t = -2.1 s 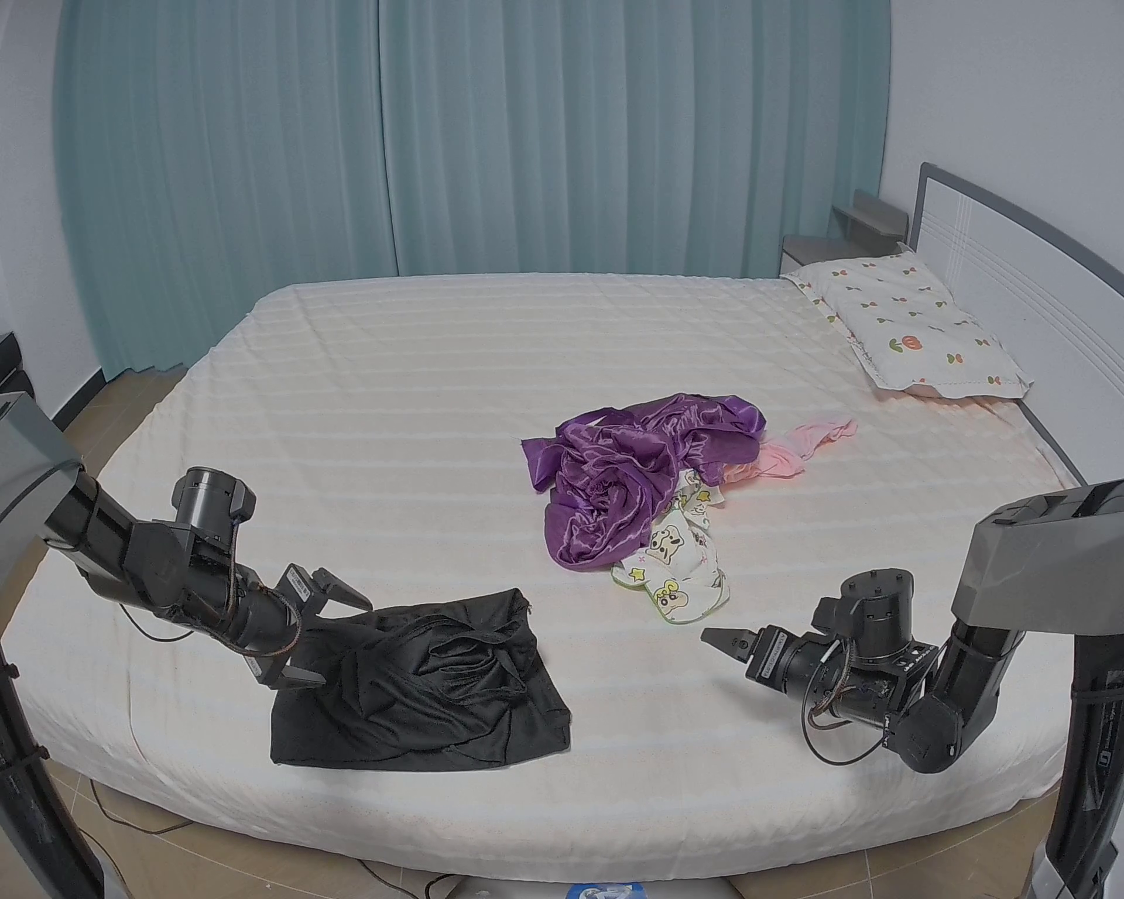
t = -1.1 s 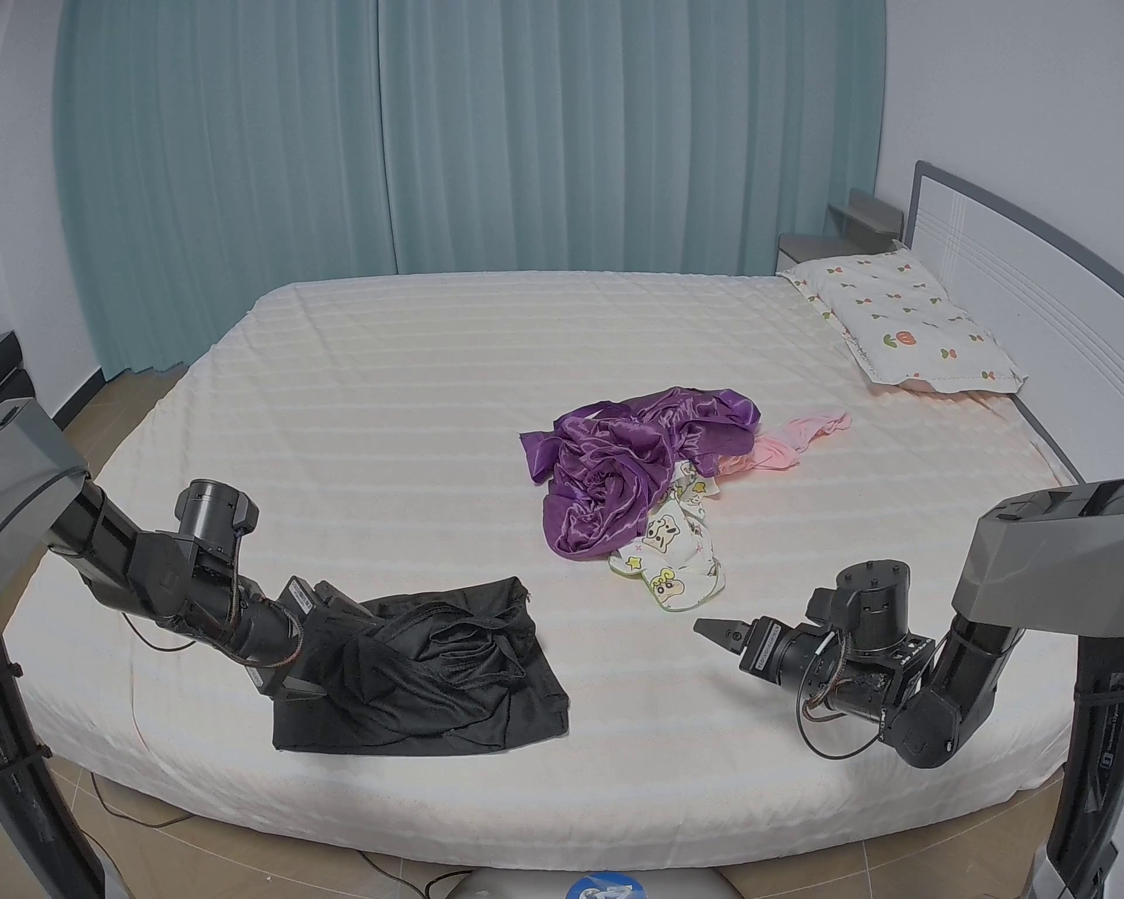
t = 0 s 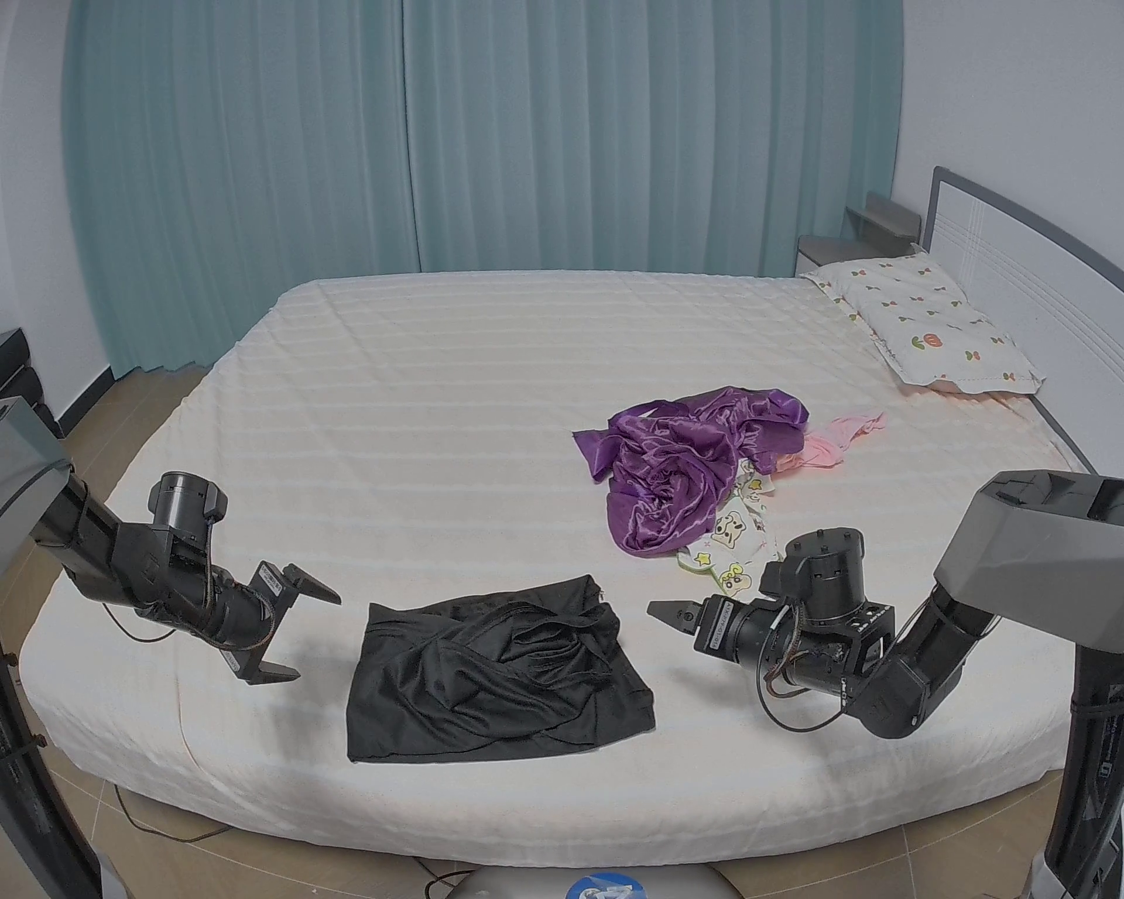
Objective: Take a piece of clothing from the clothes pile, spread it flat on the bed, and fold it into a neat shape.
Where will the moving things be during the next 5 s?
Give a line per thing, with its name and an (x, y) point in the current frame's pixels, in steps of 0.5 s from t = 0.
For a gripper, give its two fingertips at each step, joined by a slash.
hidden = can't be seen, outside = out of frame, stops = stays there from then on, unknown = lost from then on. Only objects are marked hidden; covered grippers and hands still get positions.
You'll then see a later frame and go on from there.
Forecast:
black garment: (495, 676) (578, 676) (643, 680) stops
robot's right gripper: (650, 599)/(715, 622) (587, 595)/(659, 610) (585, 630)/(657, 634) (632, 652)/(640, 653) (683, 644)/(687, 644) (728, 623)/(732, 624) (759, 613)/(762, 614) (776, 646)/(779, 647) (738, 627)/(801, 644) (684, 577)/(748, 596) (687, 595)/(707, 600)

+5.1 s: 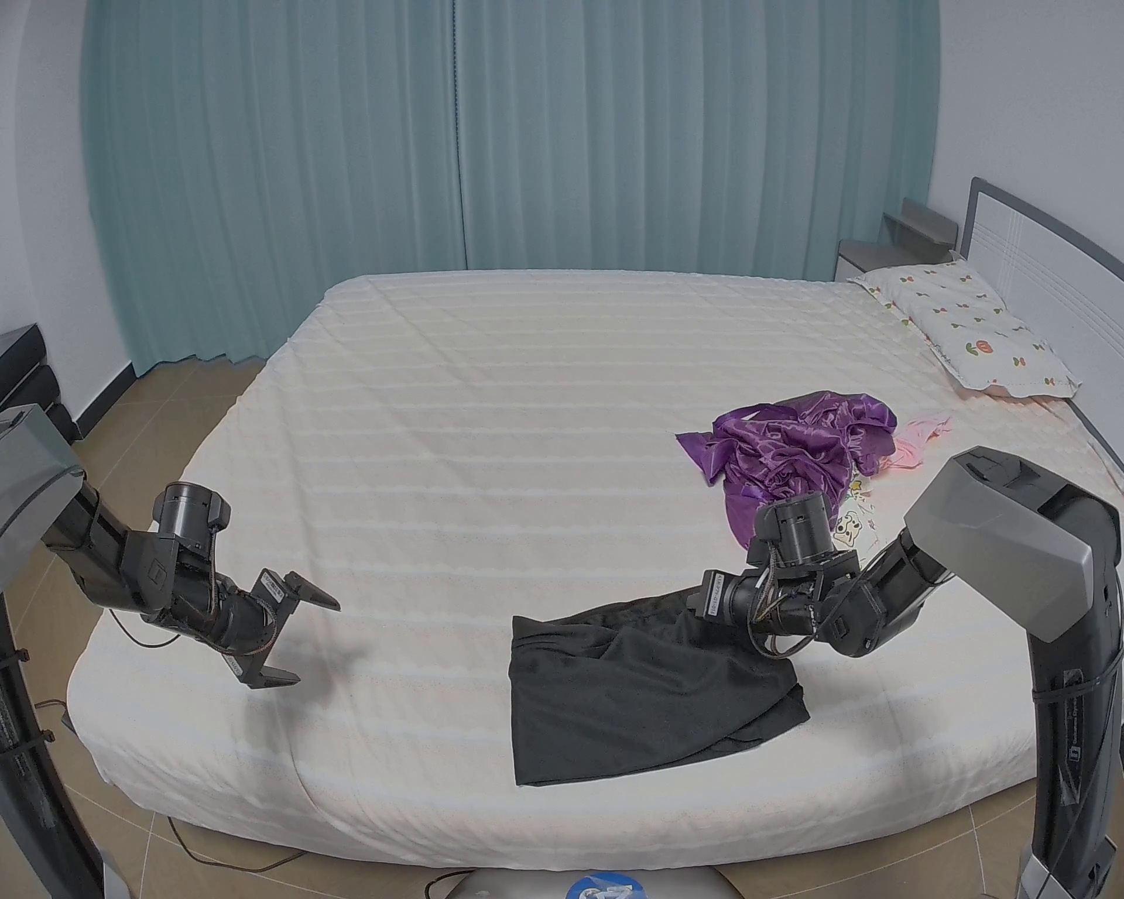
robot's right gripper: (702, 594)/(707, 595) (751, 571)/(755, 573) (773, 573)/(776, 574) (767, 577)/(786, 589) (759, 591)/(809, 620) (737, 647)/(787, 660) (775, 668)/(778, 668) (787, 667)/(791, 667) (772, 651)/(822, 658) (763, 702)/(813, 702) (786, 714)/(788, 714)

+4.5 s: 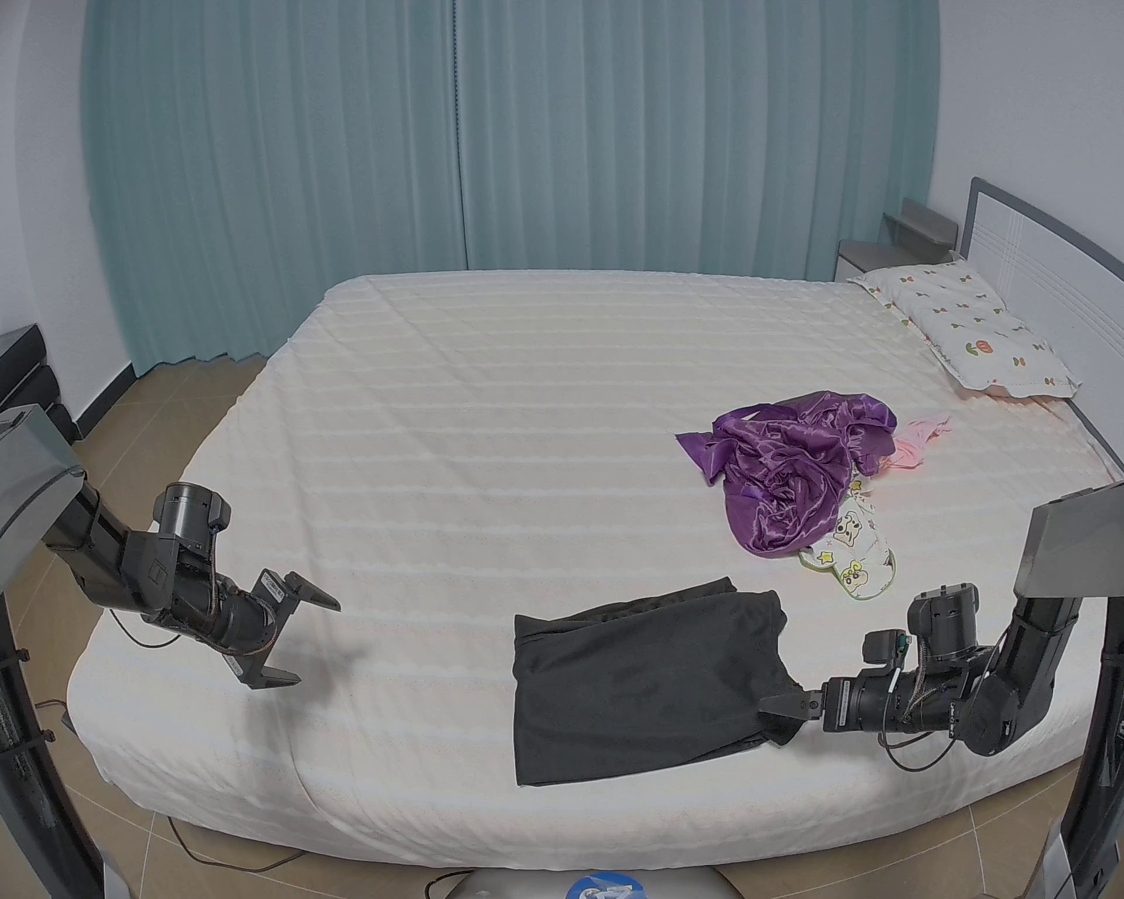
robot's right gripper: (763, 702)/(813, 702) (786, 714)/(788, 714) (805, 698)/(807, 697) (812, 684)/(816, 684) (787, 683)/(832, 679) (771, 703)/(787, 705) (772, 704)/(803, 706) (757, 610)/(802, 629) (727, 583)/(764, 600) (752, 580)/(755, 582) (737, 565)/(778, 591)

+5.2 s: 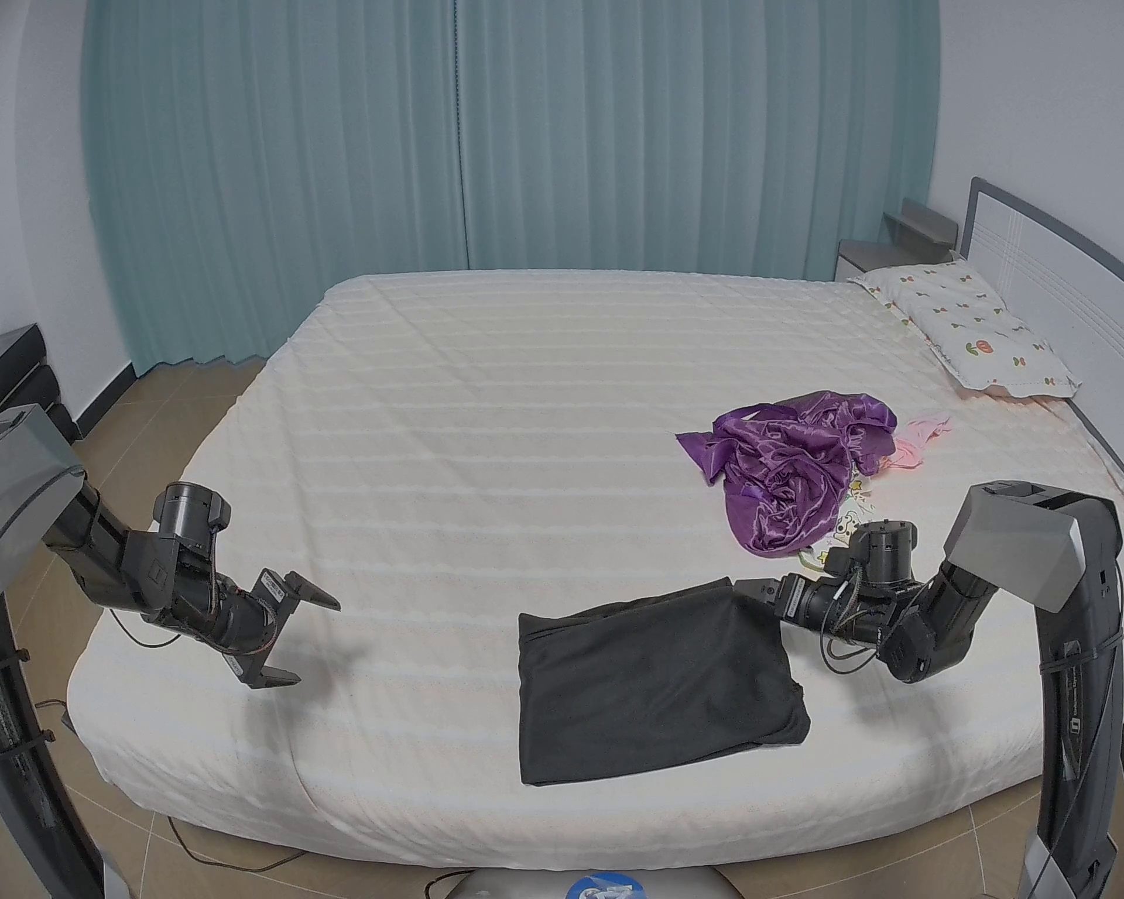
black garment: (659, 681) (659, 681) (659, 681) (662, 683) (668, 685) (673, 684) (675, 682) (676, 681) (677, 678) (678, 668) (681, 655)
robot's right gripper: (741, 588)/(789, 605) (723, 639)/(771, 642) (683, 656)/(730, 655) (709, 663)/(715, 663) (728, 654)/(734, 654) (730, 646)/(736, 646) (734, 646)/(740, 647) (734, 645)/(740, 645) (736, 645)/(742, 645) (737, 643)/(743, 644) (743, 633)/(749, 633)

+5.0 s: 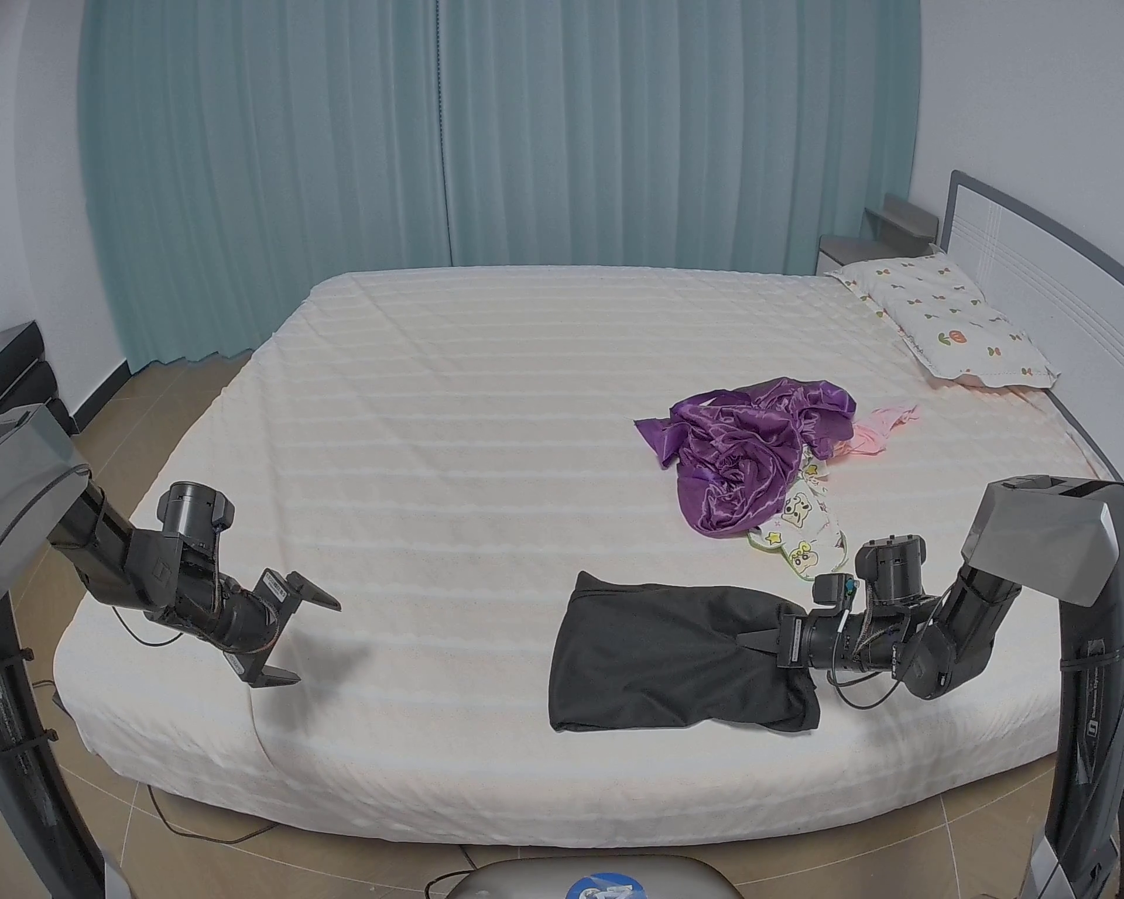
black garment: (681, 655) (683, 658) (694, 660) (676, 663) (657, 666) (639, 669) (640, 686) (641, 703) (641, 716) stops
robot's right gripper: (743, 633)/(749, 633) (751, 630)/(757, 631) (760, 629)/(765, 629) (760, 624)/(766, 625) (750, 624)/(758, 625) (735, 625)/(780, 630) (737, 618)/(783, 645) (734, 625)/(780, 656) (761, 643)/(765, 645) (769, 614)/(772, 616) (770, 619)/(815, 647)

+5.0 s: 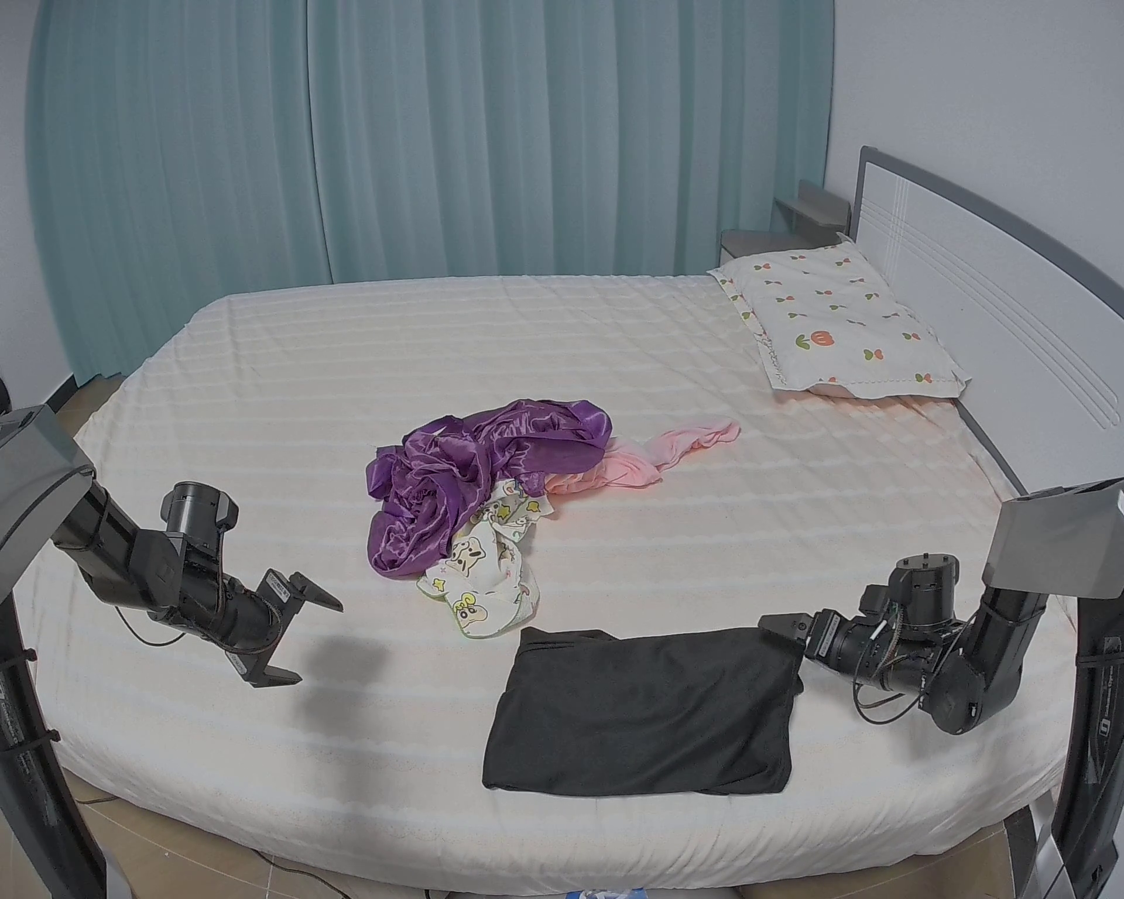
robot's right gripper: (770, 619)/(815, 647) (775, 700)/(824, 705) (747, 758)/(799, 754) (789, 771)/(792, 771) (795, 782)/(798, 781) (801, 790)/(803, 789) (779, 788)/(831, 778) (733, 662)/(788, 671) (688, 642)/(742, 657) (706, 628)/(758, 645) (740, 625)/(791, 644)

